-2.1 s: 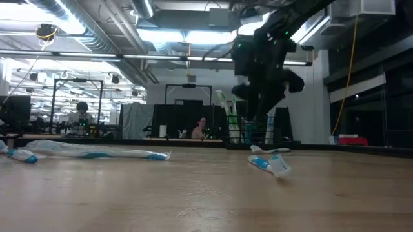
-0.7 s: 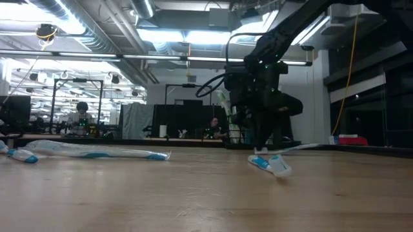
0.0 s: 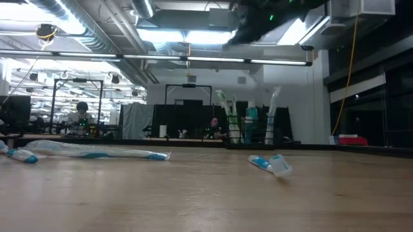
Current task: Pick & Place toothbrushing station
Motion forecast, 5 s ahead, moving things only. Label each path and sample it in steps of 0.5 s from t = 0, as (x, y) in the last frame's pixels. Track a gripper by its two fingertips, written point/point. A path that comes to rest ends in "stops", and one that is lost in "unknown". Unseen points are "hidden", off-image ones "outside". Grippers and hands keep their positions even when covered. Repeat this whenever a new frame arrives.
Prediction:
white toothbrush: (244, 64) (252, 68) (257, 84) (259, 100) (260, 112) (261, 117) stops
plastic-wrapped blue toothbrush: (97, 151) (97, 151) (97, 151) (97, 151) (97, 151) (97, 151) (97, 151) (97, 151) (98, 151) (124, 151) (188, 151)
robot's left gripper: outside outside outside outside outside outside (117, 41)/(125, 36) (43, 116)/(54, 113) (33, 132)/(50, 129) (65, 157)/(89, 152) (195, 114)/(208, 101)
robot's right gripper: (222, 48)/(222, 48) (244, 36)/(244, 36) (257, 58)/(257, 58) (254, 71)/(254, 71) (261, 82)/(261, 82) (261, 79)/(264, 82) (274, 33)/(269, 42) (292, 8)/(283, 23) outside/(288, 4) outside outside

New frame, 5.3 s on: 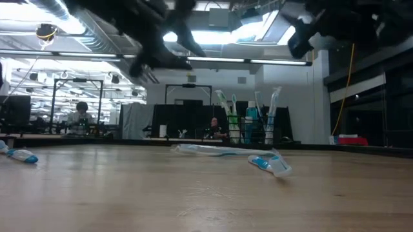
plastic-wrapped blue toothbrush: (226, 151) (226, 151) (226, 151) (226, 151) (226, 151) (229, 151) (231, 151) (232, 151) (231, 146) (228, 125) (225, 70)
robot's left gripper: (194, 69)/(205, 58) (136, 22)/(145, 9) outside outside outside outside outside outside outside outside outside
robot's right gripper: outside/(280, 12) (226, 38)/(216, 54) (186, 112)/(181, 117) (176, 142)/(173, 144) (172, 142)/(171, 143) (167, 136)/(167, 136) (191, 137)/(188, 139) (186, 137)/(182, 140) (185, 151)/(182, 152) (166, 99)/(166, 99) (201, 37)/(201, 37)

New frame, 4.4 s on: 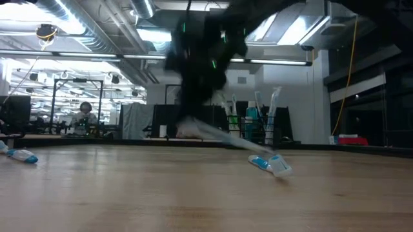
plastic-wrapped blue toothbrush: (230, 138) (219, 72) (245, 73) (260, 86) (261, 94) (262, 101) (264, 108) (265, 112) (264, 114) stops
robot's right gripper: (174, 128)/(174, 128) (193, 42)/(193, 42) (238, 44)/(238, 44) (255, 52)/(255, 52) (253, 60)/(253, 60) (251, 60)/(251, 60) (252, 69)/(252, 69) (263, 79)/(263, 79) (257, 86)/(259, 86) (251, 48)/(252, 56) outside

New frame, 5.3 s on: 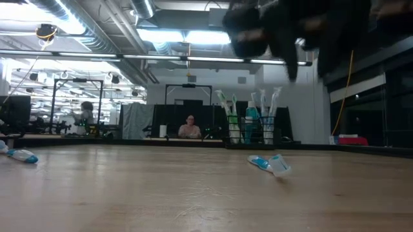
capped blue and white toothbrush: (270, 165) (270, 165) (272, 166) (252, 122) (235, 54) (251, 46) (263, 74) (263, 96) (263, 113) stops
robot's right gripper: (316, 72)/(290, 75) (284, 141)/(261, 135) (284, 177)/(261, 172) (262, 156)/(259, 155) (190, 1)/(190, 1) (242, 10)/(243, 10) (261, 42)/(261, 42) (255, 62)/(256, 62) (253, 82)/(253, 82) (253, 79)/(259, 83) (239, 31)/(236, 43)

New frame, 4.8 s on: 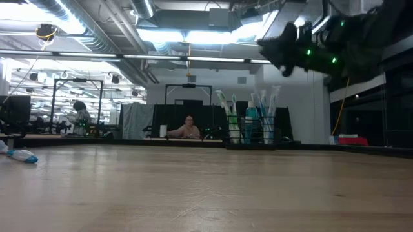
capped blue and white toothbrush: (16, 154) (16, 154) (16, 154) (16, 154) (16, 154) (16, 154) (17, 154) (24, 156) (46, 159) (51, 161) (55, 162)
robot's left gripper: outside outside outside outside (13, 45)/outside (18, 130)/outside (34, 149)/(3, 154) (34, 161)/(18, 164) (134, 114)/(134, 114) (116, 87)/(113, 85) (96, 155)/(81, 155)
robot's right gripper: (257, 43)/(260, 52) (221, 13)/(219, 27) outside outside outside outside outside outside outside outside outside

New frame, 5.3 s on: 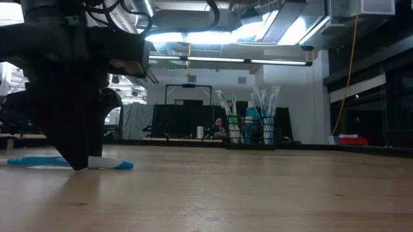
capped blue and white toothbrush: (58, 162) (63, 162) (154, 64) (187, 51) (219, 37) (240, 23) (244, 16) (244, 11) (238, 12) (231, 10) (227, 5)
robot's left gripper: (96, 169)/(84, 172) (94, 170)/(93, 171) (174, 50)/(175, 49) (156, 39)/(157, 37) (187, 46)/(187, 44) (218, 32)/(218, 30) (220, 27)/(220, 25) (222, 22)/(222, 20) (216, 24)/(216, 22) (212, 26)/(212, 25) (213, 18)/(213, 16)
robot's right gripper: outside outside outside outside outside outside/(277, 2) (274, 6)/(275, 17) (271, 9)/(272, 20) (268, 9)/(271, 18) outside outside

